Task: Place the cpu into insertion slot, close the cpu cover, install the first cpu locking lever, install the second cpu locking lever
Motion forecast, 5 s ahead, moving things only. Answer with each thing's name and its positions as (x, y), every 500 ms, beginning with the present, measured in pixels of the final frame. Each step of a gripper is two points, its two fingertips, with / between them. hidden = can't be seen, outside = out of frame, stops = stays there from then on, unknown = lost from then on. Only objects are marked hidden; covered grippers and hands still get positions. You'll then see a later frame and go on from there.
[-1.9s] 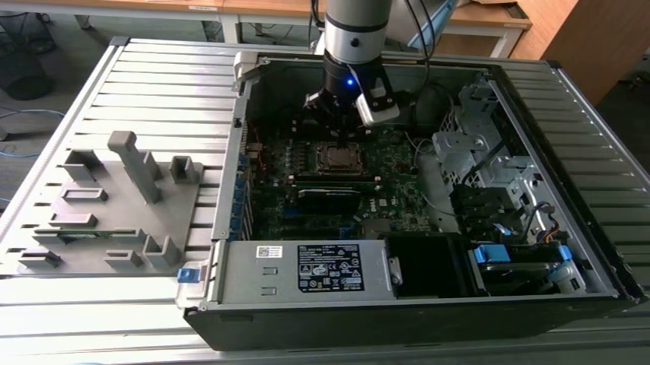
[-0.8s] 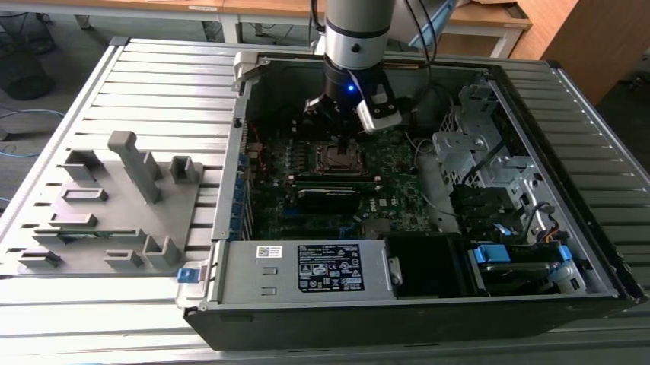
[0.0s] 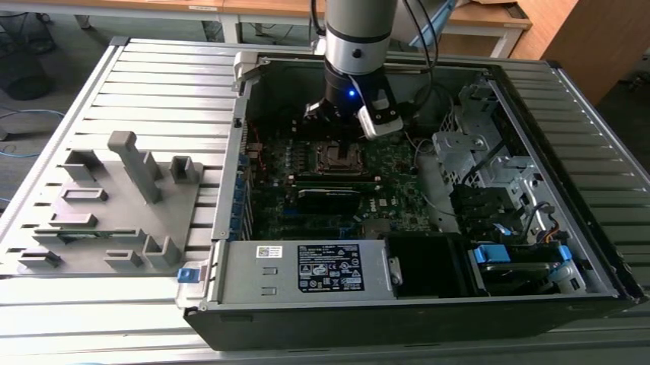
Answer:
gripper: (346, 155)/(346, 155) (347, 157)/(346, 157) (347, 157)/(346, 157) (347, 158)/(347, 158) (347, 159)/(347, 159) (347, 159)/(346, 159) (347, 160)/(346, 160) (344, 161)/(344, 161) (341, 163)/(340, 163) (337, 164)/(337, 164) (335, 166)/(335, 166)

